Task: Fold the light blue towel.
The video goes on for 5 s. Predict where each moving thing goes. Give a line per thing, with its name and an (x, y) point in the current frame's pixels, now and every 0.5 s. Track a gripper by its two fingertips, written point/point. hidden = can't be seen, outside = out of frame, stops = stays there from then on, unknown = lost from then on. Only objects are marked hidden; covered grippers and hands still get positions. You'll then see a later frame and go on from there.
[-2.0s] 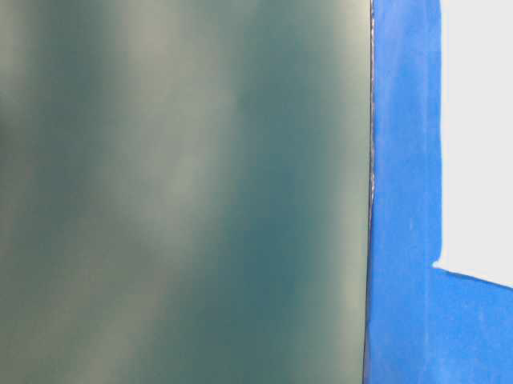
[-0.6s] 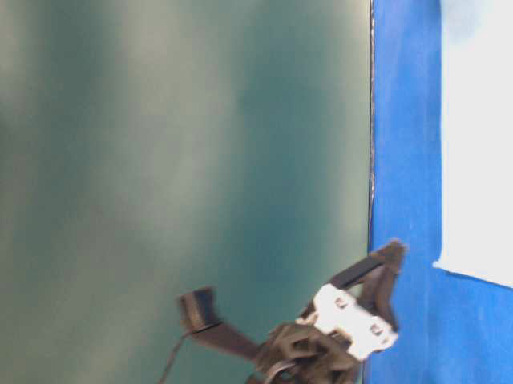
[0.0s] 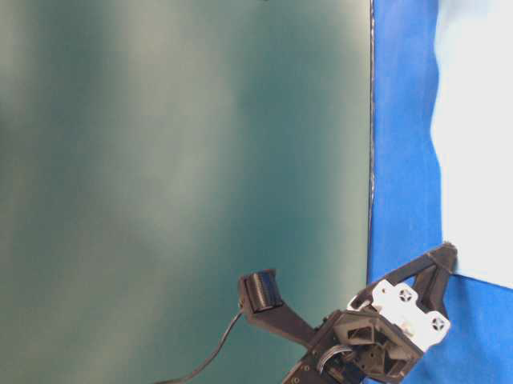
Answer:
light blue towel: (478, 138) (464, 141) (456, 142) (463, 144) (490, 149) (511, 152) (511, 152) (511, 152) (511, 152) (510, 148) (510, 130)
left gripper: (448, 244)/(455, 250) (416, 246)/(422, 252) (402, 249)/(407, 254) (420, 261)/(425, 268) (472, 287)/(474, 296) (511, 306)/(511, 322) (511, 299)/(511, 337) (506, 267)/(511, 316) (459, 248)/(499, 270) (496, 255)/(511, 278) (511, 260)/(511, 275)

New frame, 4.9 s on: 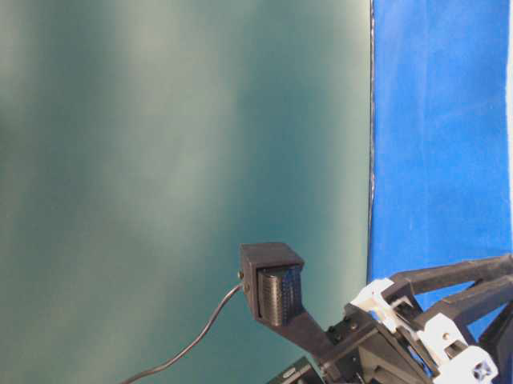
light blue towel: (510, 132) (509, 120) (453, 154) (417, 158) (389, 147) (384, 132) (403, 107) (399, 29) (441, 29) (457, 124) (457, 128)
left gripper: (511, 258)/(511, 276) (511, 266)/(511, 273) (403, 283)/(408, 292) (333, 283)/(338, 292) (299, 256)/(306, 266) (267, 165)/(276, 177) (297, 96)/(309, 108) (334, 16)/(346, 18) (418, 2)/(432, 2) (489, 158)/(502, 170) (505, 160)/(511, 172)
right gripper: outside outside outside outside outside (264, 102)/(260, 108) (262, 113)/(258, 118) (263, 47)/(259, 52) (300, 65)/(296, 70) (346, 161)/(342, 166) (345, 170)/(341, 176)

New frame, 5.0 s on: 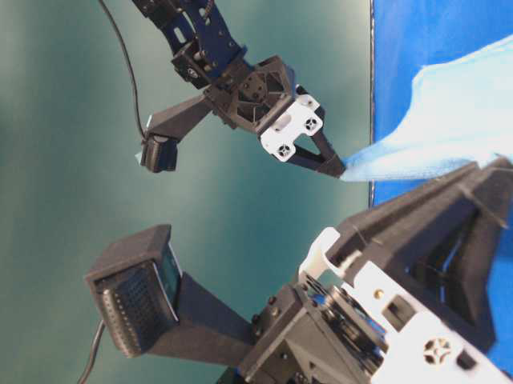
light blue towel: (457, 128) (464, 139) (468, 146) (468, 146) (468, 146) (468, 146) (467, 146) (464, 147) (465, 148) (447, 151) (441, 151)
left gripper: (505, 160)/(511, 172) (371, 197)/(390, 224) (274, 253)/(298, 284) (234, 338)/(254, 355) (263, 331)/(278, 341) (338, 260)/(348, 268) (401, 202)/(407, 209) (416, 198)/(423, 205) (418, 203)/(424, 209) (375, 209)/(380, 213) (369, 211)/(374, 216)
right gripper: (345, 170)/(341, 176) (330, 139)/(325, 145) (321, 120)/(316, 126) outside outside outside (402, 76)/(397, 82) (422, 91)/(417, 98) (423, 94)/(419, 100) (380, 96)/(376, 101) (364, 88)/(360, 94)

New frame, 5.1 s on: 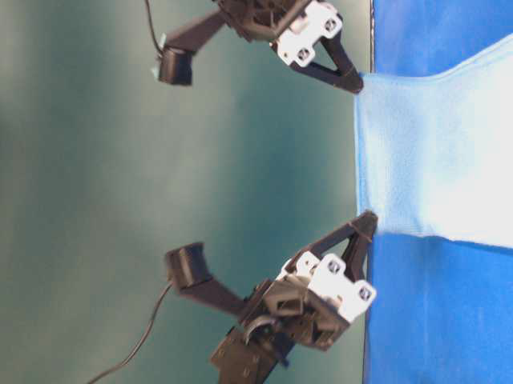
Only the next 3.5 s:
light blue towel: (441, 150) (460, 146) (478, 142) (486, 140) stops
left gripper: (370, 212)/(376, 217) (430, 222)/(433, 228) (489, 231)/(490, 239) (511, 241)/(511, 258) (491, 229)/(511, 255) (331, 308)/(362, 345) outside outside
right gripper: (362, 86)/(358, 92) (425, 57)/(423, 63) (488, 28)/(487, 35) (511, 19)/(511, 27) (502, 26)/(471, 38) outside outside outside

